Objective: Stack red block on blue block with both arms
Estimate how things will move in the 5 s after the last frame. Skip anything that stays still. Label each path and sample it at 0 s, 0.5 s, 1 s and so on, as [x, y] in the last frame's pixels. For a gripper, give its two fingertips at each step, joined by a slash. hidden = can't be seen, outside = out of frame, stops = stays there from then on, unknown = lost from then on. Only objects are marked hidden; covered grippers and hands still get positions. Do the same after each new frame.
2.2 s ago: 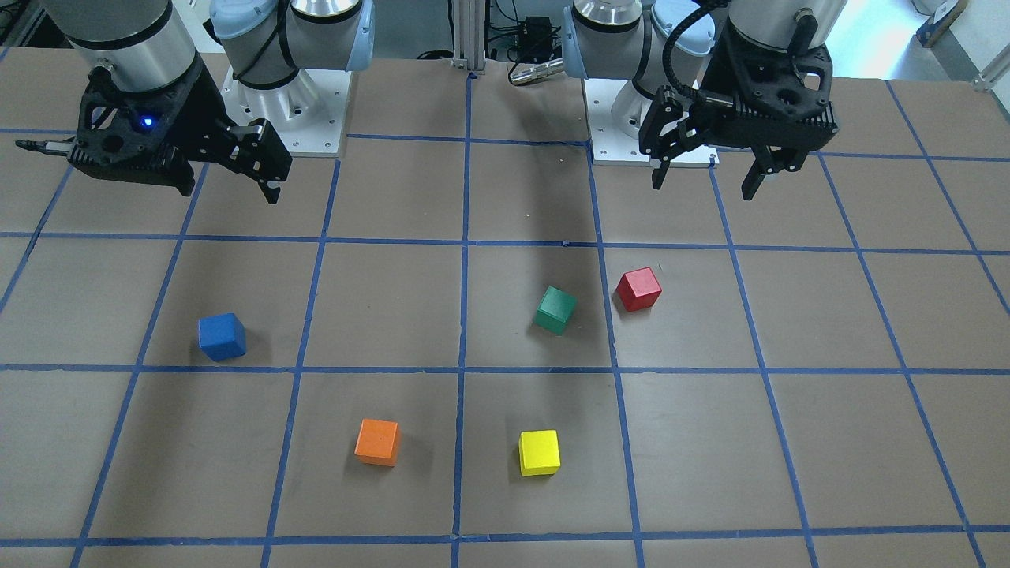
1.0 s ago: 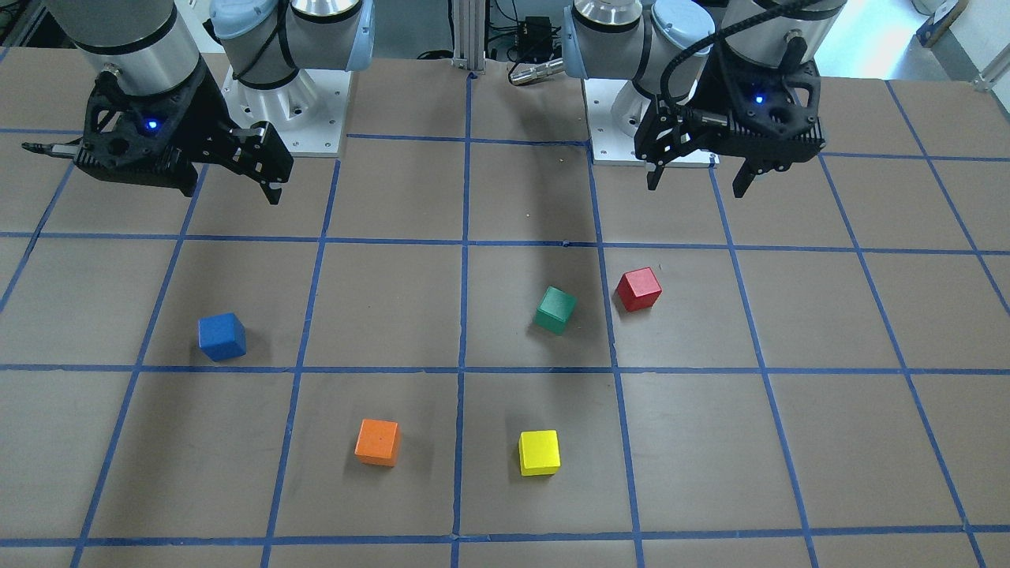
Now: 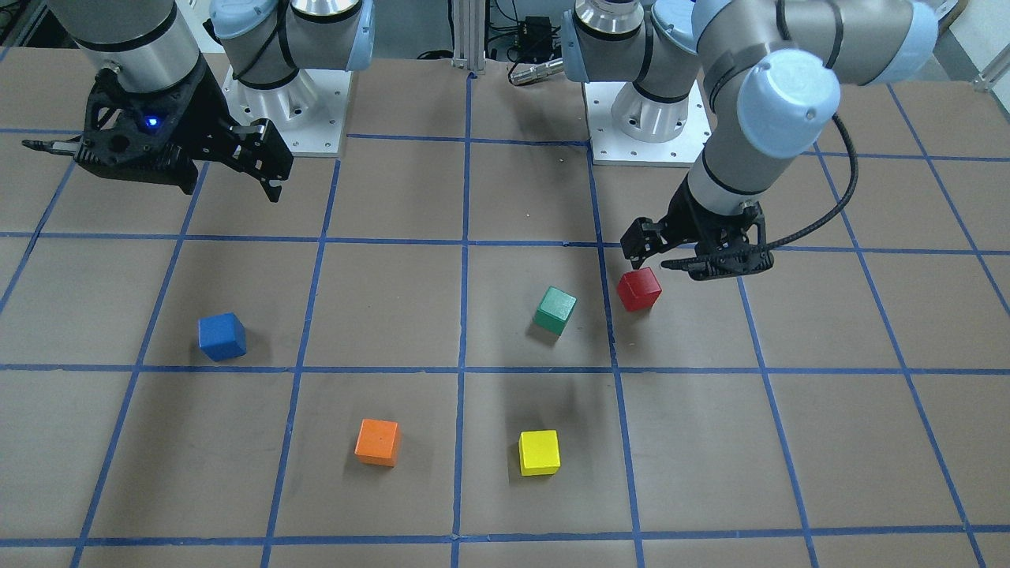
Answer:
red block: [638, 289] [638, 289] [626, 295] [592, 314] [557, 333] [525, 326] [495, 313] [473, 305] stops
robot's left gripper: [678, 273]/[625, 281] [658, 277]/[610, 285] [647, 288]/[612, 294] [654, 303]/[625, 308] [590, 332]/[554, 330] [497, 317]/[463, 311] [493, 305]/[461, 303] [489, 307]/[454, 305] [505, 312]/[449, 307] [612, 296]/[547, 288] [721, 220]/[646, 215]
robot's right gripper: [275, 197]/[197, 189] [273, 199]/[195, 191] [274, 198]/[196, 191] [274, 197]/[196, 190] [273, 198]/[196, 190] [262, 197]/[183, 187] [258, 199]/[178, 189] [263, 203]/[186, 193] [270, 212]/[195, 203] [281, 233]/[207, 224] [346, 280]/[275, 272]

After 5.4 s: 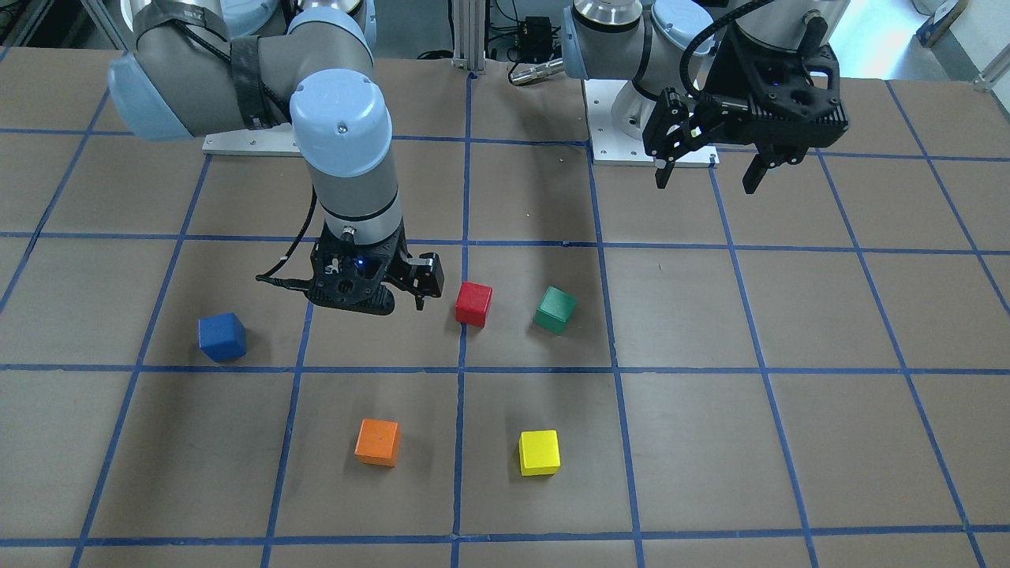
red block: [473, 305] [473, 305] [473, 305] [473, 305] [473, 305] [473, 305] [465, 306] [422, 302] [363, 304] [287, 314] [211, 323]
robot's right gripper: [415, 302]/[350, 293] [464, 317]/[404, 304] [485, 321]/[430, 307] [488, 312]/[436, 299] [498, 306]/[450, 294] [488, 303]/[459, 294] [487, 304]/[457, 296] [464, 299]/[431, 289] [385, 288]/[347, 284] [291, 295]/[251, 299] [231, 306]/[191, 315]

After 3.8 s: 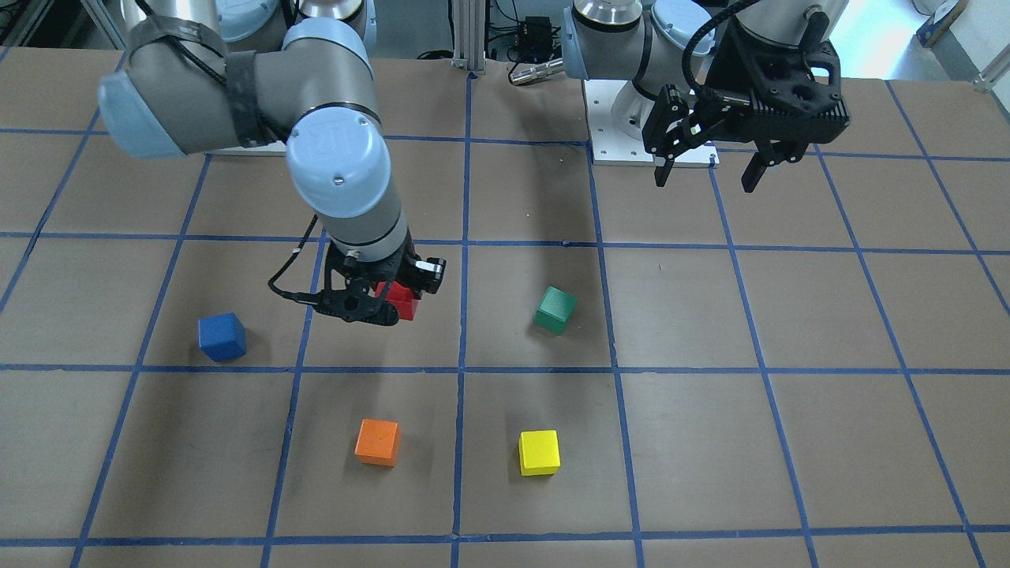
red block: [399, 300] [323, 309] [247, 319] [208, 324] stops
robot's right gripper: [425, 293]/[390, 286] [334, 291]/[295, 291] [255, 297]/[215, 304] [221, 313]/[181, 323] [219, 317]/[181, 326] [223, 316]/[186, 324] [224, 315]/[187, 323] [234, 310]/[179, 322] [219, 309]/[151, 321] [195, 277]/[118, 285] [251, 229]/[167, 230]

